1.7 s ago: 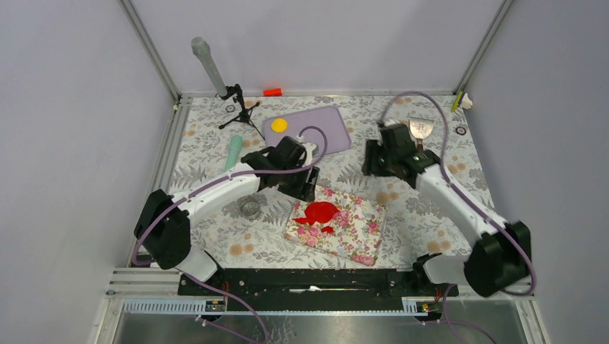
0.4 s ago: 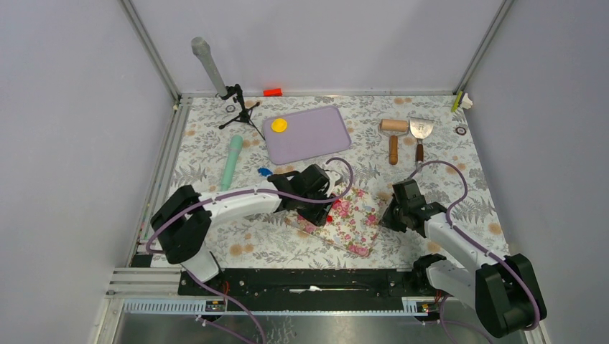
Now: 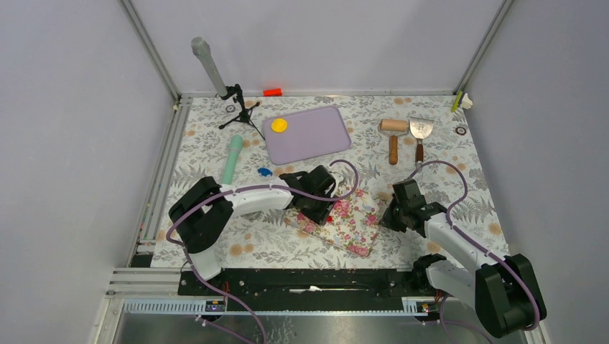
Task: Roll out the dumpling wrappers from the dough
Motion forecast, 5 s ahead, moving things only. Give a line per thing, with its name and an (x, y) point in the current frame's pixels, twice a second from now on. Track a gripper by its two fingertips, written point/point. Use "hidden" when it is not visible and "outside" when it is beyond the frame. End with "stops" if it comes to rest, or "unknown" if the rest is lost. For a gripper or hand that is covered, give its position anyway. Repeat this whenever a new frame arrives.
robot's left gripper: (317, 217)/(324, 221) (313, 209)/(321, 213) (308, 201)/(316, 204) (305, 190)/(314, 193) (310, 212)/(314, 213) (310, 206)/(314, 207) (312, 193)/(316, 194) (315, 180)/(321, 181) (306, 205)/(309, 206) (309, 205)/(312, 205) (314, 180)/(318, 181)

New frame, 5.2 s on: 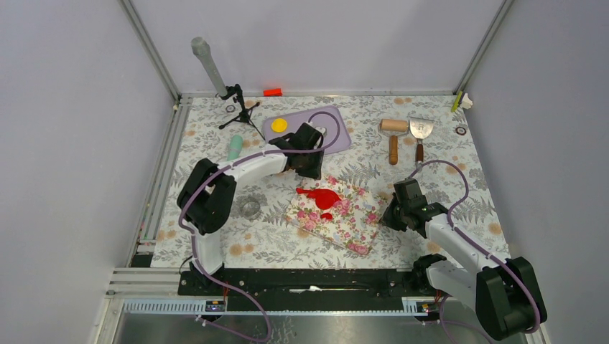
robot's left gripper: (315, 176)/(319, 177) (304, 199)/(308, 199) (308, 207)/(311, 207) (312, 194)/(315, 194) (319, 181)/(322, 181) (320, 169)/(324, 169) (306, 193)/(309, 193) (310, 192)/(312, 192) (324, 177)/(326, 177) (327, 176)/(330, 177) (285, 180)/(301, 180)
robot's right gripper: (381, 221)/(381, 221) (381, 221)/(381, 221) (381, 221)/(381, 221) (381, 221)/(381, 221) (381, 221)/(381, 221) (381, 221)/(381, 221) (380, 221)/(380, 221) (380, 221)/(380, 221) (380, 221)/(380, 221) (380, 221)/(381, 221) (376, 206)/(391, 214)

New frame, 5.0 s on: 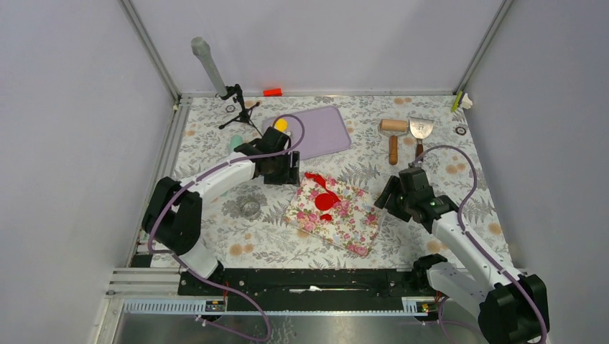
long red dough strip: (322, 183) (322, 184) (322, 184) (317, 187) (317, 189) (318, 189) (320, 190) (323, 191) (326, 192) (334, 198) (350, 202)
robot's left gripper: (283, 184)/(299, 184) (281, 197)/(295, 197) (294, 203)/(297, 203) (296, 214)/(296, 214) stops
robot's right gripper: (376, 203)/(390, 210) (374, 192)/(389, 199) (359, 196)/(359, 196) (322, 195)/(322, 195) (311, 193)/(311, 193) (316, 196)/(316, 196) (322, 191)/(322, 191) (332, 190)/(332, 190) (337, 192)/(337, 192) (351, 199)/(351, 199) (364, 200)/(364, 200)

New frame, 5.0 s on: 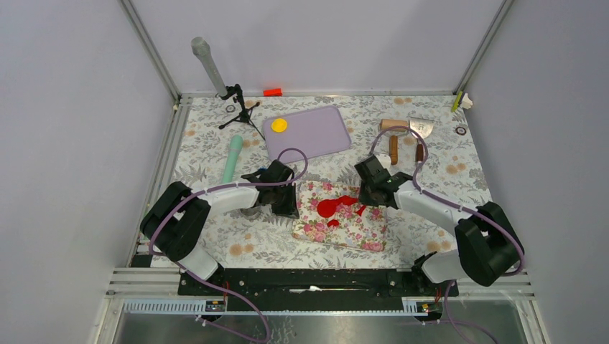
long red dough strip: (351, 202) (352, 202) (352, 202) (353, 210) (353, 214) (352, 215) (354, 216) (359, 218) (361, 217) (361, 217) (361, 223)
robot's left gripper: (297, 217)/(298, 217) (297, 217)/(298, 217) (297, 217)/(298, 217) (298, 217)/(298, 217) (297, 217)/(298, 217) (294, 211)/(298, 212) (279, 188)/(286, 188) (276, 186)/(286, 187) (286, 200)/(302, 201) (298, 206)/(305, 206) (302, 206)/(303, 206)
robot's right gripper: (364, 200)/(364, 200) (358, 194)/(358, 194) (333, 186)/(333, 186) (354, 206)/(354, 206) (363, 207)/(363, 207) (347, 206)/(348, 206) (352, 208)/(355, 209) (361, 198)/(367, 200) (354, 200)/(357, 201) (358, 199)/(359, 199) (361, 217)/(361, 217)

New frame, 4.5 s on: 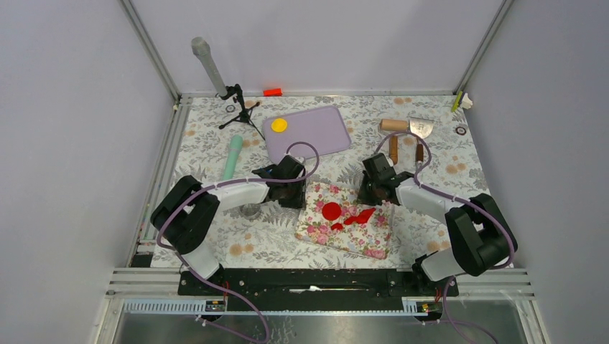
long red dough strip: (361, 217) (361, 223) (361, 230) (362, 234) (362, 234) (362, 234) (366, 235) stops
small red dough scrap: (337, 227) (336, 227) (335, 227) (335, 227) (335, 227) (341, 230) (356, 239) stops
robot's left gripper: (299, 206)/(304, 206) (303, 206)/(303, 206) (303, 206)/(303, 206) (303, 206)/(303, 206) (303, 206)/(303, 206) (303, 206)/(303, 206) (303, 206)/(303, 206) (302, 206)/(302, 206) (291, 201)/(305, 202) (287, 181)/(305, 183) (281, 177)/(300, 179)
robot's right gripper: (358, 200)/(359, 200) (361, 218)/(361, 218) (359, 218)/(359, 218) (334, 220)/(334, 220) (326, 223)/(326, 223) (332, 226)/(332, 226) (353, 237)/(353, 237) (347, 221)/(347, 221) (403, 167)/(420, 176) (416, 147)/(434, 156) (420, 151)/(422, 151)

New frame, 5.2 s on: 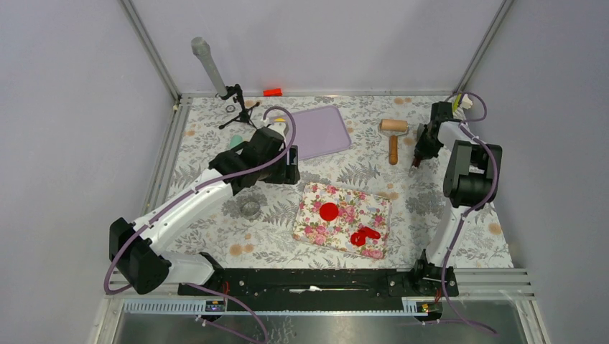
metal spatula with wooden handle: (420, 145) (401, 143) (340, 158) (328, 172) (325, 177) (322, 178) (310, 164) (307, 152) (309, 143) stops
robot's left gripper: (279, 174)/(298, 176) (277, 158)/(298, 158) (295, 141)/(316, 138) (298, 152)/(318, 148) (303, 158)/(319, 155) (315, 162)/(315, 162) (297, 147)/(297, 147) (291, 136)/(291, 136) (291, 127)/(291, 127) stops
robot's right gripper: (418, 155)/(421, 157) (403, 145)/(407, 147) (340, 172)/(345, 172) (332, 185)/(337, 182) (330, 191)/(334, 188) (332, 194)/(336, 190) (335, 185)/(356, 172) (360, 152)/(367, 157) (354, 151)/(354, 157) (339, 151)/(339, 156) (335, 148)/(335, 152)

